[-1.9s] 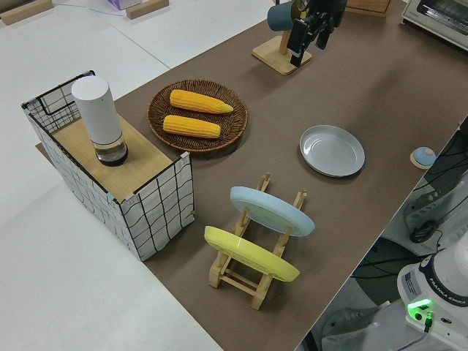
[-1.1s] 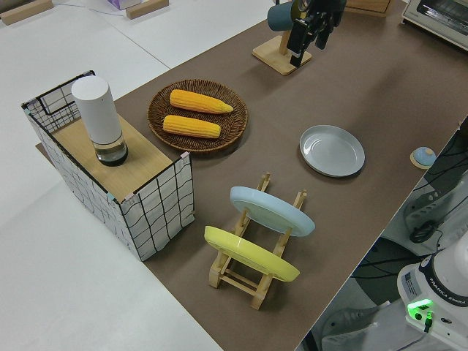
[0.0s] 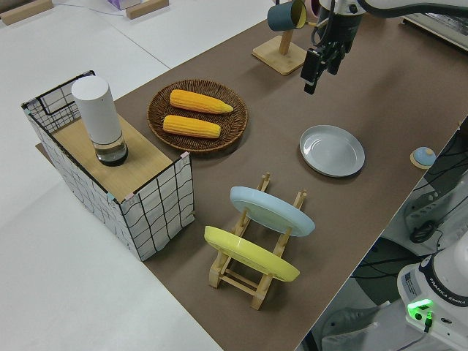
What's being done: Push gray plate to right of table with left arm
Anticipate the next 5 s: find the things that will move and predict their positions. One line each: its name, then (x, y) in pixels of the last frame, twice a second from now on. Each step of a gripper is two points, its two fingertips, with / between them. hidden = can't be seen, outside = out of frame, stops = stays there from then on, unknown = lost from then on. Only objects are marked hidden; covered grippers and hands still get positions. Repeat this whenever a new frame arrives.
gray plate: (332, 151) (332, 151) (332, 151) (332, 151) (332, 151) (332, 151) (332, 151) (332, 151) (331, 151) (331, 151) (339, 142)
robot's left gripper: (331, 70)/(310, 88) (328, 93)/(308, 111) (332, 110)/(313, 129) (330, 125)/(311, 144) (323, 137)/(304, 155) (320, 149)/(302, 167) (320, 157)/(301, 175) (320, 159)/(303, 176) (314, 166)/(306, 173) (310, 168)/(310, 169) (319, 160)/(319, 160)

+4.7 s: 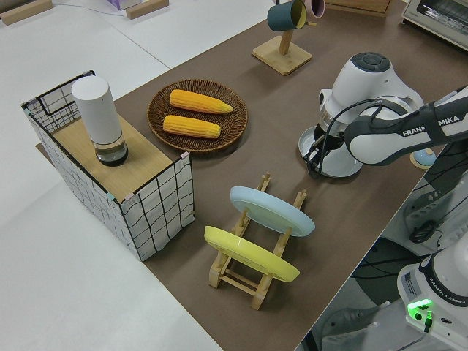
gray plate: (331, 151) (343, 137) (355, 124) (364, 111) (373, 99) (382, 91) (391, 84) (397, 77) (399, 70) stops
robot's left gripper: (310, 168)/(310, 168) (324, 155)/(324, 155) (338, 142)/(338, 142) (353, 127)/(353, 128) (363, 117)/(363, 117) (371, 109)/(371, 109) (381, 103)/(381, 103) (392, 94)/(392, 94) (395, 84)/(395, 84) (396, 80)/(394, 88) (399, 67)/(396, 86)

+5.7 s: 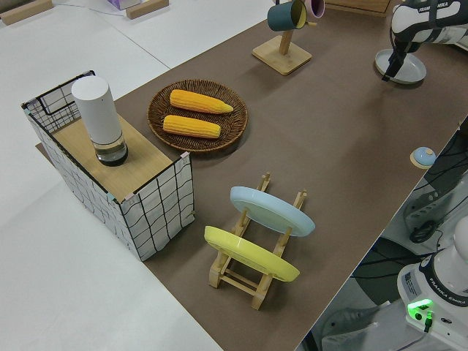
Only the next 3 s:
robot's left gripper: (389, 64)/(384, 81) (378, 61)/(371, 78) (369, 64)/(359, 81) (352, 69)/(340, 87) (345, 67)/(328, 85) (331, 61)/(312, 79) (326, 54)/(307, 74)

